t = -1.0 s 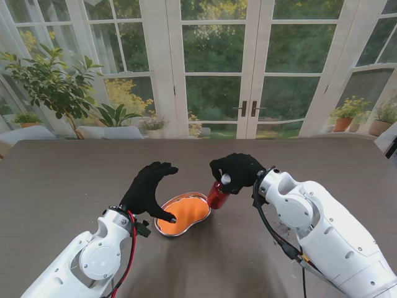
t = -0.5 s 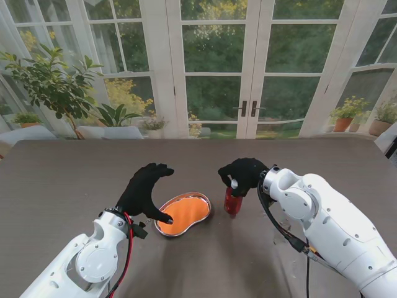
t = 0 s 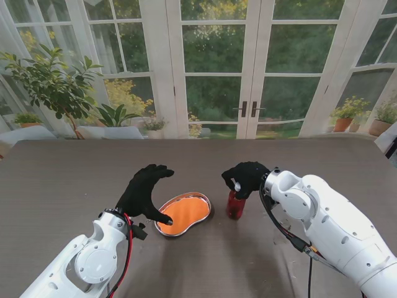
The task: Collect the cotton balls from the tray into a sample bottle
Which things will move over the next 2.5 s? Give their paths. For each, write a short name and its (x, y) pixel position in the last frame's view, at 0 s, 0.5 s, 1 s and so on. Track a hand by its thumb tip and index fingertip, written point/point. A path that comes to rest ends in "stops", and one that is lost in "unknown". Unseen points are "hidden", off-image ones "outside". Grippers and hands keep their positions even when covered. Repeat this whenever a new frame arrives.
left black-gloved robot hand: (171, 223)/(173, 173) (173, 223)/(175, 174) (174, 223)/(177, 174) (173, 223)/(177, 174) (173, 221)/(175, 171) (172, 214)/(171, 165)
right black-gloved robot hand: (236, 197)/(233, 188) (236, 197)/(232, 188) (235, 196)/(232, 185) (232, 187)/(229, 169) (234, 175)/(231, 156) (244, 166)/(239, 151)

